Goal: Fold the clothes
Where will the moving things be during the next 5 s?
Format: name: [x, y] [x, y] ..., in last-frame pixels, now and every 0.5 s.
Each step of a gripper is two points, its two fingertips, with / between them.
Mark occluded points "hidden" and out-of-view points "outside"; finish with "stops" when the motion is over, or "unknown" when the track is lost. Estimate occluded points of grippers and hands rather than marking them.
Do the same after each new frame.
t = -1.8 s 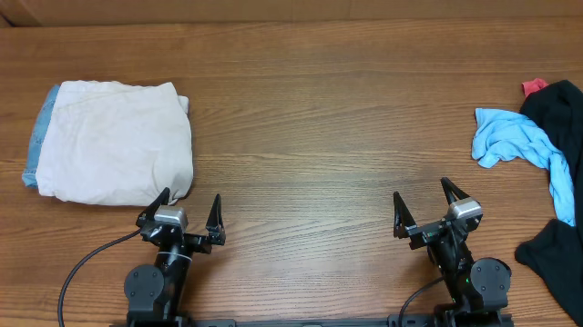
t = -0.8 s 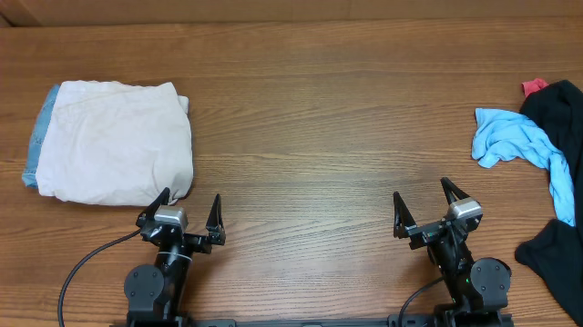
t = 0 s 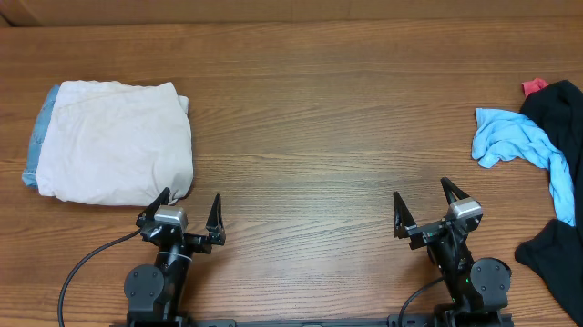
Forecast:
robot's left gripper: [168, 190]/[216, 195] [168, 190]/[216, 195] [168, 190]/[216, 195] [168, 190]/[216, 195] [168, 187]/[213, 190] [148, 156]/[199, 152] [197, 72]/[238, 59] [217, 111]/[252, 90] [217, 111]/[252, 90] [211, 110]/[248, 90] [211, 110]/[247, 90]
robot's right gripper: [396, 193]/[442, 179] [396, 193]/[442, 179] [396, 193]/[442, 179] [395, 193]/[440, 179] [399, 183]/[439, 175] [416, 117]/[459, 134] outside [581, 116]/outside outside outside outside

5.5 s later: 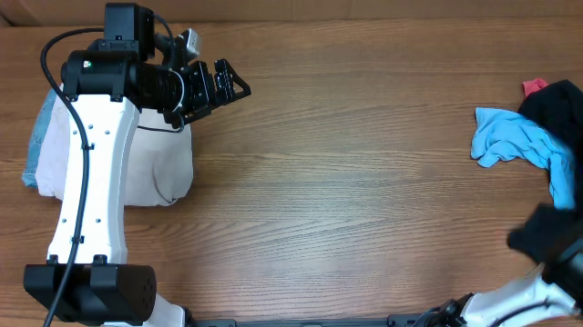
black t-shirt: [564, 180] [521, 162] [468, 151] [414, 140] [404, 138] [404, 138] [404, 138] [404, 138] [366, 144] [328, 151] [312, 153]
robot's left gripper: [211, 110]/[247, 90] [209, 113]/[247, 95] [205, 113]/[245, 99] [242, 143]/[288, 146] [269, 152]/[298, 151] [288, 154]/[288, 154] [253, 139]/[276, 141] [284, 153]/[314, 162] [292, 181]/[292, 181] [182, 140]/[182, 140] [168, 143]/[169, 143]
robot's right gripper: outside [482, 65]/[482, 66] [401, 13]/[428, 27] [444, 71]/[477, 96] [437, 91]/[470, 116] [437, 93]/[471, 118] [446, 94]/[484, 121] [446, 97]/[484, 124] [448, 97]/[487, 124] [449, 100]/[486, 124] [456, 152]/[482, 174]

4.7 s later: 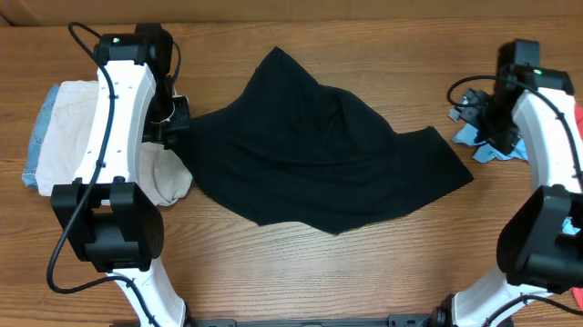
black t-shirt: [312, 153] [312, 153] [311, 153] [310, 153] [329, 131] [359, 124] [370, 130] [419, 80] [437, 35] [384, 123] [384, 125]
robot's left gripper: [170, 144]/[170, 144] [169, 141]/[169, 141] [173, 139]/[173, 139] [173, 138]/[174, 138] [184, 98]/[184, 98] [126, 7]/[126, 7] [124, 14]/[124, 14] outside outside [212, 46]/[240, 48] [209, 62]/[227, 64]
robot's right gripper: [458, 121]/[492, 144] [431, 176]/[456, 198] [390, 193]/[413, 211] [389, 203]/[397, 210] [456, 130]/[457, 130] outside outside outside outside [487, 120]/[499, 126] [489, 95]/[522, 113]

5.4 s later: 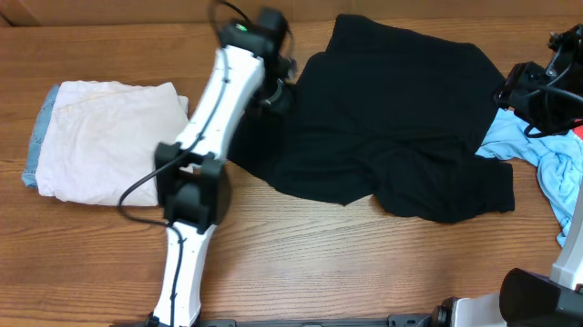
black t-shirt: [384, 126] [370, 124] [344, 119] [328, 116] stops
robot's left gripper: [279, 119]/[280, 119] [269, 136]/[269, 136] [201, 78]/[201, 78] [185, 40]/[205, 31] [302, 80]/[318, 85] [335, 123]/[370, 146] [359, 170]/[361, 171] [312, 208]/[312, 208] [306, 180]/[312, 186] [359, 191]/[375, 222] [345, 216]/[345, 217]
robot's right gripper: [493, 96]/[519, 110] [493, 96]/[519, 111] [490, 94]/[521, 113] [488, 91]/[519, 109] [492, 84]/[519, 105] [534, 96]/[560, 125] [530, 95]/[555, 124] stops

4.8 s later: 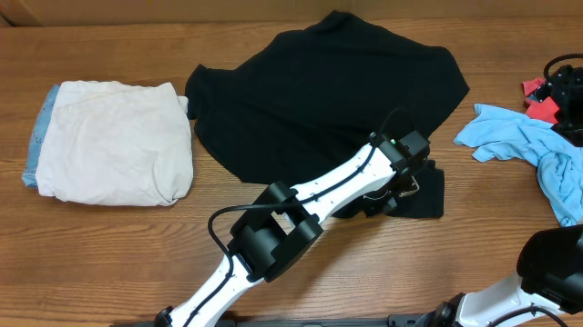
black t-shirt: [328, 116] [324, 126] [318, 135] [317, 139] [316, 141] [322, 143] [329, 147] stops
robot's left gripper: [365, 202]/[366, 205] [312, 237]/[312, 237] [282, 257]/[282, 257] [237, 191]/[263, 212] [236, 179]/[263, 198] [236, 177]/[265, 195] [233, 170]/[264, 191] [231, 170]/[265, 192] [251, 181]/[285, 206] [269, 228]/[298, 244] [269, 252]/[269, 252]
robot's right gripper: [530, 97]/[554, 126] [530, 96]/[556, 124] [530, 96]/[556, 124] [501, 87]/[528, 114] [458, 117]/[473, 136] [442, 135]/[445, 139] [501, 136]/[504, 139] [474, 153]/[492, 175] [450, 157]/[457, 167] [452, 162]/[452, 162] [462, 150]/[462, 150]

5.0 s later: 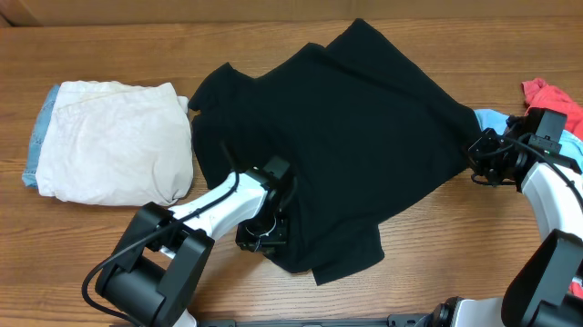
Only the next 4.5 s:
black t-shirt: [328, 148] [318, 163] [315, 166] [323, 171] [333, 177] [338, 179] [342, 179] [345, 180] [349, 180] [354, 180]
robot's left gripper: [269, 252]/[269, 252] [233, 267]/[233, 267] [204, 243]/[205, 242] [203, 224]/[207, 222] [203, 219]/[208, 217] [209, 200]/[216, 198] [236, 145]/[238, 145] [242, 151]/[246, 151] [240, 146]/[254, 147] [262, 147]/[262, 147]
robot's right gripper: [462, 150]/[462, 150] [460, 153]/[461, 155] [461, 165]/[462, 166] [471, 168]/[482, 188] [478, 199]/[479, 199] [517, 179]/[524, 192] [405, 101]/[405, 101] [374, 122]/[374, 122] [434, 106]/[434, 106] [489, 60]/[493, 67]

